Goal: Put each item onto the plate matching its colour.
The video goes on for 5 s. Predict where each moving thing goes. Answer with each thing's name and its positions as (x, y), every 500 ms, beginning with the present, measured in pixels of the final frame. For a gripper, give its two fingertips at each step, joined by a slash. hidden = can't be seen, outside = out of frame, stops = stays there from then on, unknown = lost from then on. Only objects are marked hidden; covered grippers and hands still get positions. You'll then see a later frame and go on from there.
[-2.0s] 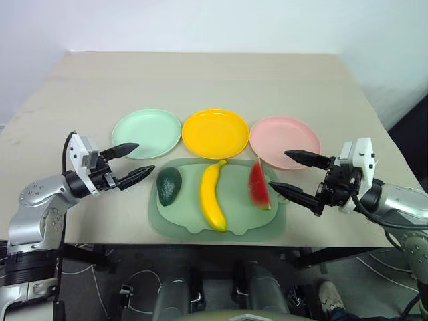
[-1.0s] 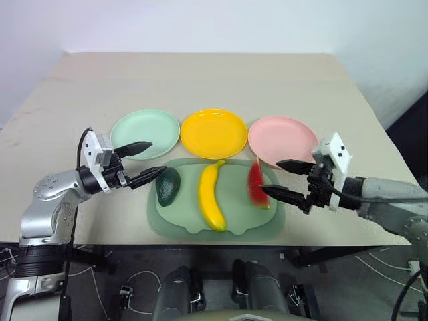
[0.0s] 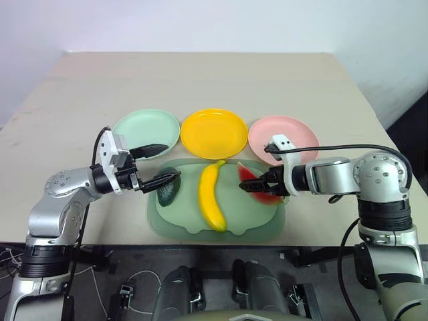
red watermelon slice: (258, 186) (260, 188) (261, 190) (263, 172) (267, 148) (268, 132) (269, 129) (271, 127) (274, 129) (272, 126) (270, 125)
yellow banana: (210, 197) (210, 197) (210, 197) (207, 197) (204, 197) stops
dark green avocado: (169, 186) (169, 186) (169, 186) (165, 187) (162, 189) (158, 190) stops
left gripper: (169, 146)/(181, 173) (163, 150)/(176, 175) (157, 153)/(171, 177) (156, 153)/(170, 177) (156, 152)/(169, 176) (155, 150)/(169, 174) (153, 151)/(166, 175) (152, 152)/(165, 177) (155, 149)/(168, 173) stops
right gripper: (255, 179)/(239, 185) (256, 181)/(243, 189) (257, 183)/(247, 192) (259, 166)/(250, 175) (263, 144)/(255, 150) (266, 128)/(257, 133) (274, 119)/(263, 125) (268, 127)/(255, 135) (227, 158)/(211, 166) (207, 167)/(189, 177) (202, 168)/(188, 178)

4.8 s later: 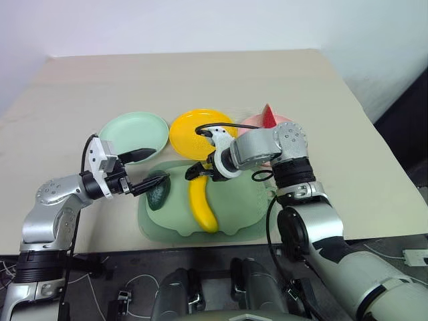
red watermelon slice: (269, 124) (273, 126) (273, 126) (271, 126) hidden (271, 126) (273, 126) (278, 127) (281, 129) (284, 131) (286, 131)
yellow banana: (201, 197) (205, 197) (213, 153) (207, 145) (195, 138) (187, 137) (185, 138) (189, 138) (192, 137) (195, 137) (196, 137)
dark green avocado: (158, 190) (158, 190) (158, 190) (158, 190) (158, 190) (158, 190) (158, 190) (161, 188) (164, 187) (166, 186) (168, 180)
left gripper: (156, 150)/(170, 174) (156, 150)/(169, 175) (156, 150)/(169, 173) (154, 152)/(167, 176) (155, 154)/(167, 178) (156, 149)/(171, 173) (156, 146)/(172, 169) (149, 151)/(163, 175) (146, 157)/(163, 178) (152, 163)/(172, 181) (160, 167)/(181, 181)
right gripper: (203, 166)/(185, 177) (202, 171)/(191, 179) (211, 122)/(201, 129) (209, 118)/(199, 124) (203, 114)/(192, 120) (198, 99)/(187, 103) (223, 110)/(207, 121) (236, 148)/(221, 173) (242, 151)/(228, 181) (247, 146)/(233, 177) (250, 144)/(236, 174)

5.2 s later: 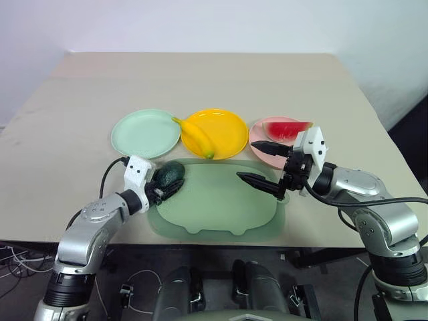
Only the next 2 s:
dark green avocado: (169, 177) (148, 141) (133, 127) (134, 136) (136, 140)
left gripper: (163, 168)/(184, 180) (140, 135)/(164, 144) (125, 122)/(150, 127) (125, 124)/(149, 132) (122, 119)/(144, 133)

